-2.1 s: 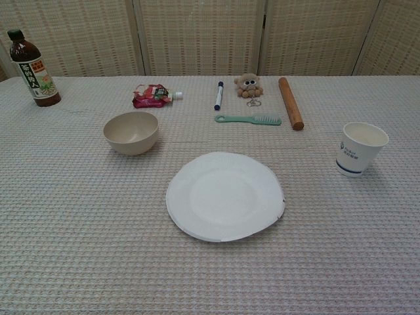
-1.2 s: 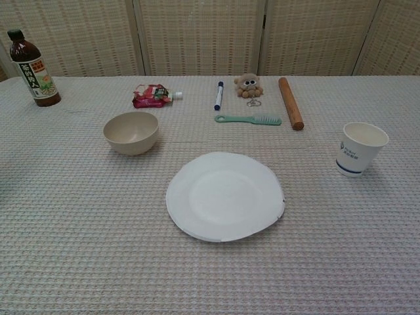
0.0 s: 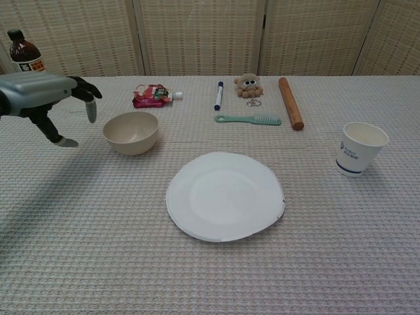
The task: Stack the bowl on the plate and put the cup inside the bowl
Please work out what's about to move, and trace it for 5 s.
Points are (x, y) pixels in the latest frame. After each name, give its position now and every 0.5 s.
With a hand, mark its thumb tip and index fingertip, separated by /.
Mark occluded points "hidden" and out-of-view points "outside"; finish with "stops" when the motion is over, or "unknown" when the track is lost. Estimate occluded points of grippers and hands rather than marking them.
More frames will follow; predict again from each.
beige bowl: (131, 133) (131, 133) (131, 133) (131, 133) (132, 133) (127, 128) (117, 115) (115, 111) (135, 128) (194, 161) (220, 171)
left robot hand: (77, 144)/(93, 121) (98, 149)/(111, 129) (112, 150)/(118, 133) (118, 151)/(117, 137) (117, 149)/(114, 138) (116, 145)/(112, 135) (110, 137)/(104, 129) (105, 138)/(98, 129) (119, 159)/(112, 149) (174, 188)/(169, 180) (199, 196)/(195, 188)

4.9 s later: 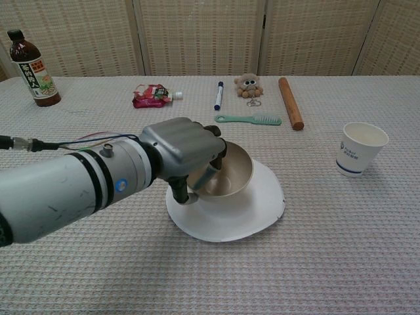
beige bowl: (219, 171) (225, 167) (216, 168) (217, 170) (217, 175) (217, 182) stops
left robot hand: (198, 197)/(194, 189) (204, 194)/(200, 185) (195, 194)/(191, 186) (198, 198)/(195, 190) (203, 204)/(199, 196) (204, 207)/(206, 196) (212, 208)/(222, 190) (216, 203)/(226, 184) (222, 207)/(234, 188) (150, 172)/(181, 125) (63, 142)/(98, 73)

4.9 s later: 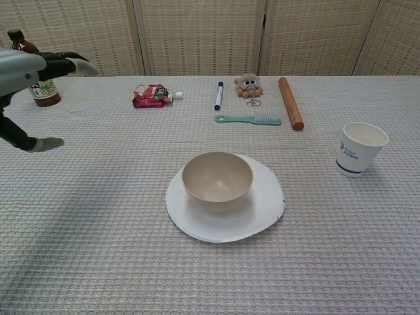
white paper cup: (360, 148) (360, 148) (360, 148) (360, 148) (360, 148) (360, 148) (359, 143) (315, 122) (237, 131) (219, 146) (220, 163)
right robot hand: outside outside (419, 131)/(403, 87) (393, 142)/(351, 97) (387, 153)/(345, 112) (375, 156)/(342, 130) (369, 148)/(342, 128) (326, 126)/(297, 105) (249, 135)/(219, 112) (228, 154)/(198, 129) (228, 170)/(201, 146)

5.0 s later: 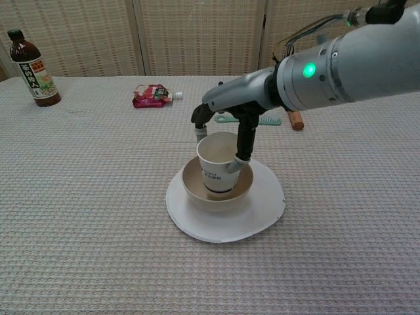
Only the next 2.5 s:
white paper cup: (220, 163) (217, 168) (216, 172) stops
right robot hand: (228, 170)/(201, 146) (226, 179)/(194, 152) (231, 177)/(191, 142) (275, 140)/(224, 86) outside outside

